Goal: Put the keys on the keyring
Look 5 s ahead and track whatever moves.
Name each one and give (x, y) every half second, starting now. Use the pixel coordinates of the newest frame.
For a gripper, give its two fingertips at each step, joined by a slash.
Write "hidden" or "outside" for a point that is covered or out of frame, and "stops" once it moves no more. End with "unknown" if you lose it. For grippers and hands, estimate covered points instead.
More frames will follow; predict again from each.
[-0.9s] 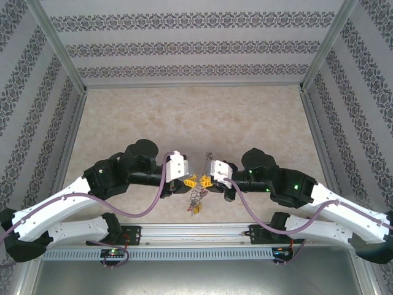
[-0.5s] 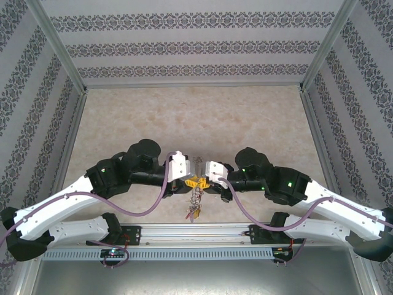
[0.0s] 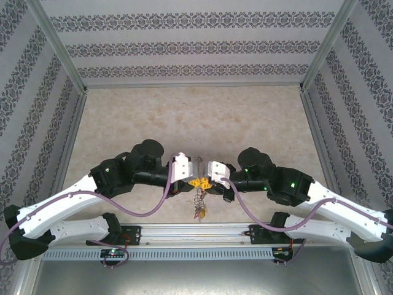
robot's right gripper: (200, 186)/(201, 184) (201, 186)/(201, 184) (202, 185)/(202, 184) (202, 185)/(202, 184) (202, 185)/(202, 183) (203, 189)/(204, 183) (202, 188)/(202, 181) (202, 181)/(202, 181) (200, 182)/(200, 180) (201, 179)/(201, 176) (210, 182)/(213, 169)

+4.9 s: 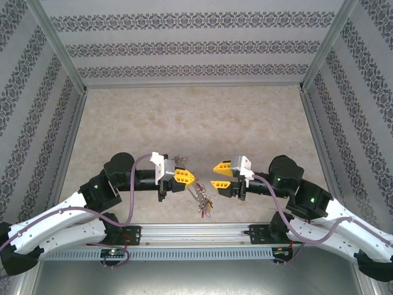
metal keyring plate with keys: (193, 185) (184, 186) (188, 187) (191, 186) (195, 181) stops
key with red tag: (200, 187) (189, 191) (185, 199) (182, 200) (181, 197) (184, 195) stops
robot's left gripper: (195, 179)/(195, 179) (185, 181)/(185, 181) (185, 180)/(185, 180) (200, 173)/(200, 173) (205, 174)/(205, 174) (208, 173)/(210, 175) (192, 155)/(201, 162) (135, 151)/(158, 158) (123, 150)/(148, 155) (115, 140)/(138, 141) (114, 143)/(136, 144)
robot's right gripper: (210, 182)/(213, 171) (204, 183)/(210, 168) (212, 174)/(224, 159) (225, 165)/(241, 152) (230, 161)/(248, 151) (233, 158)/(251, 150) (237, 158)/(259, 151) (252, 148)/(275, 149) (263, 147)/(286, 150) (257, 138)/(278, 139) (257, 133)/(278, 135)

